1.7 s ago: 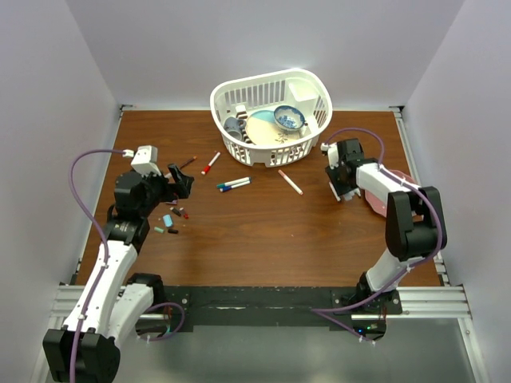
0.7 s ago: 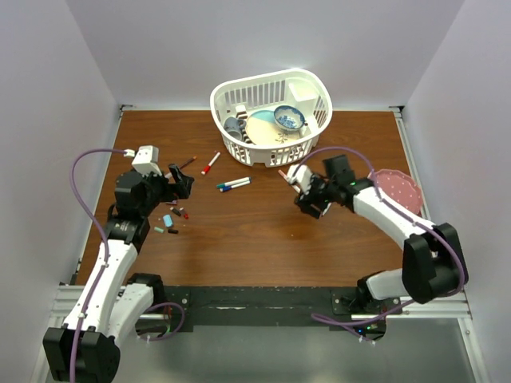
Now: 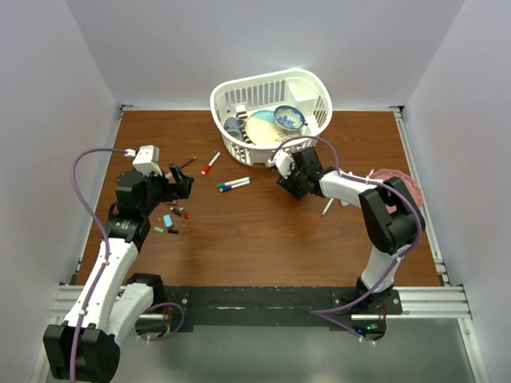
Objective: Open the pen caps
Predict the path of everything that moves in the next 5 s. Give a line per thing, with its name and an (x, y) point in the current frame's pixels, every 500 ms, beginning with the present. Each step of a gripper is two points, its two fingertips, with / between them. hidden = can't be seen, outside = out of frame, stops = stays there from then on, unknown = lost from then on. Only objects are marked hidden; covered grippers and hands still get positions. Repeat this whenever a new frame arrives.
white marker with peach tip: hidden hidden (285, 203) (285, 204) (284, 205) (278, 211) (270, 218) (265, 219) (265, 220) (268, 220) (270, 222)
peach marker cap: hidden hidden (274, 195) hidden hidden (265, 205) (257, 211) hidden hidden hidden hidden
robot's left gripper: (168, 180)/(192, 178) (175, 179)/(197, 179) (221, 216)/(233, 211) (221, 207)/(234, 201) (203, 199)/(221, 194) (215, 221)/(228, 211) (236, 214)/(247, 200) (250, 210)/(258, 201) (257, 206)/(258, 205) (268, 202)/(269, 201) (246, 189)/(247, 189)
robot's right gripper: (293, 192)/(299, 183) (295, 194)/(295, 194) (289, 210)/(289, 210) (287, 211)/(294, 201) (287, 212)/(291, 207) (284, 214)/(285, 213) (276, 221)/(276, 221) (270, 223)/(270, 223) (269, 223)/(270, 223) (265, 230)/(267, 219) (255, 219)/(255, 217)

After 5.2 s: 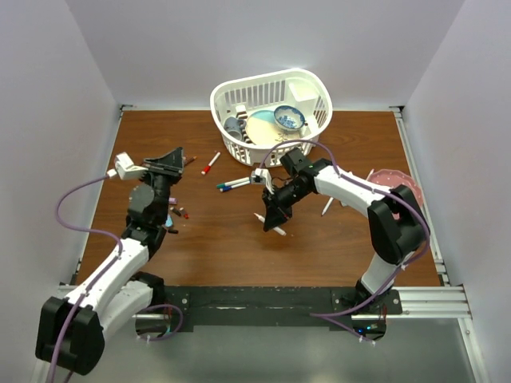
white marker with peach tip: (270, 224) (288, 203) (295, 197) (309, 188) hidden (340, 196) (339, 198) (335, 199) stops
robot's left gripper: (179, 149)/(180, 148) (177, 201)/(178, 199) (174, 217)/(176, 215) (168, 214)/(177, 205) (168, 182)/(191, 178) (167, 180)/(191, 179) (167, 180)/(191, 179) (169, 180)/(193, 180) (178, 183)/(201, 184) (185, 169)/(204, 169) (177, 158)/(188, 161)
robot's right gripper: (264, 229)/(264, 227) (286, 201)/(287, 199) (289, 200)/(290, 198) (305, 189)/(307, 188) (340, 187)/(343, 186) (337, 194)/(341, 193) (336, 194)/(341, 192) (331, 186)/(338, 182) (309, 201)/(313, 184) (299, 219)/(299, 195) (299, 220)/(299, 197)

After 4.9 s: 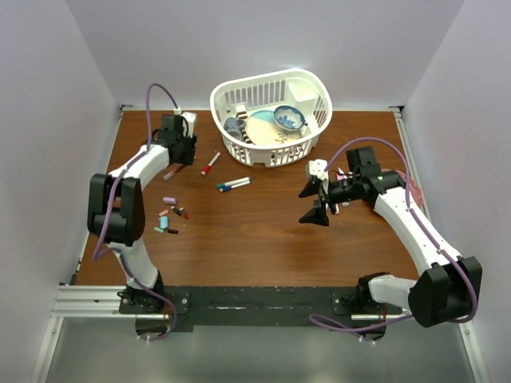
slim red-orange pen: (180, 168) (180, 168) (180, 168) (175, 169) (184, 170) (222, 200) hidden hidden hidden (277, 199) (277, 200)
translucent pen cap: (169, 176) (169, 176) (169, 176) (169, 180) (180, 184) (215, 213) hidden hidden hidden (266, 191) (265, 192)
robot's left gripper: (177, 157)/(189, 159) (167, 171)/(177, 173) (168, 171)/(178, 172) (169, 173)/(172, 174) (178, 173)/(180, 173) (219, 210)/(220, 210) (250, 239)/(251, 239) (258, 241)/(259, 242) (252, 220)/(261, 223) (248, 198)/(261, 188) (257, 191)/(266, 182)
robot's right gripper: (299, 220)/(299, 196) (299, 220)/(299, 197) (299, 220)/(299, 197) (299, 221)/(299, 197) (300, 222)/(299, 199) (295, 244)/(287, 216) (275, 241)/(260, 217) (271, 241)/(266, 235) (277, 231)/(277, 230) (276, 205)/(277, 204) (273, 203)/(274, 202)

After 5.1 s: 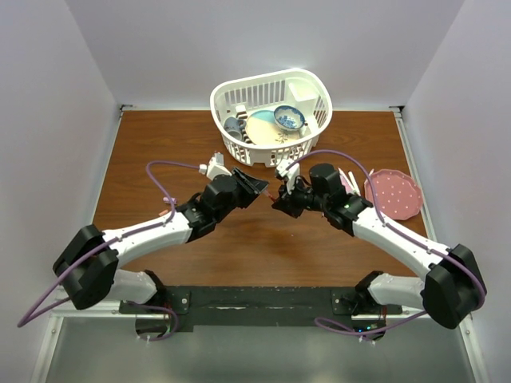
slim red-orange pen: (276, 200) (271, 199) (280, 210) (287, 206) (302, 196) (334, 185) (343, 195) (343, 200) (336, 207) stops
translucent pen cap: (265, 192) (256, 189) hidden hidden (179, 221) stops
robot's left gripper: (263, 187)/(267, 183) (252, 178)/(253, 177) (168, 172)/(169, 171) (171, 212)/(173, 211) (168, 221)/(175, 214) (168, 189)/(185, 181) (173, 177)/(194, 179) (173, 176)/(194, 179) (173, 176)/(194, 179) (174, 177)/(195, 179) (186, 181)/(200, 181)
robot's right gripper: (273, 204)/(274, 203) (270, 203)/(270, 202) (280, 213)/(280, 212) (287, 209)/(287, 208) (294, 203)/(294, 202) (330, 188)/(331, 187) (341, 197)/(343, 197) (342, 197)/(346, 196) (338, 197)/(343, 196) (306, 220)/(304, 195) (293, 220)/(291, 200)

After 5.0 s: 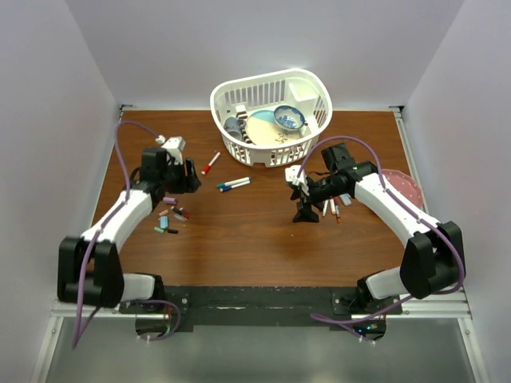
white marker with red cap: (211, 163) (211, 163) (211, 163) (209, 162) (211, 170) (253, 217) (279, 243) hidden (279, 226) (279, 211) hidden
robot's left gripper: (185, 183)/(200, 183) (192, 169)/(204, 170) (200, 172)/(209, 174) (204, 172)/(207, 172) (201, 181)/(201, 181) (251, 240)/(251, 240) (273, 249)/(273, 249) (273, 247)/(273, 247) (261, 223)/(268, 227) (255, 200)/(266, 202) (264, 195)/(271, 194)
robot's right gripper: (293, 220)/(291, 200) (292, 220)/(290, 199) (292, 221)/(290, 200) (292, 223)/(290, 204) (292, 228)/(289, 208) (293, 245)/(284, 221) (288, 259)/(278, 243) (283, 248)/(281, 243) (279, 234)/(279, 232) (270, 216)/(270, 215) (266, 206)/(267, 205)

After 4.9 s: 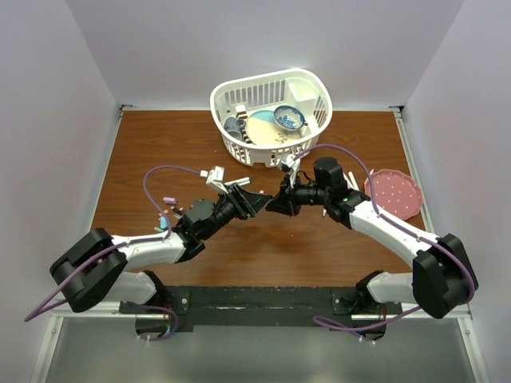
white marker with red cap: hidden (278, 199) (264, 190) (266, 203) (267, 209) (267, 211) (271, 208) (275, 203) (267, 197) (250, 192) (264, 203)
robot's left gripper: (263, 196)/(271, 196) (271, 188)/(271, 188) (246, 171)/(247, 171) (169, 152)/(169, 152) (180, 168)/(180, 167) (244, 196)/(251, 194) (261, 199)/(268, 195) (270, 196)/(271, 195) (262, 188)/(263, 187) (231, 182)/(231, 181) (184, 165)/(187, 160)
robot's right gripper: (266, 207)/(267, 206) (265, 206)/(266, 204) (250, 191)/(250, 190) (263, 208)/(263, 207) (265, 216)/(265, 215) (265, 216)/(266, 215) (267, 212)/(267, 211) (268, 206)/(269, 205) (266, 208)/(267, 206) (250, 198)/(250, 196) (270, 213)/(270, 211)

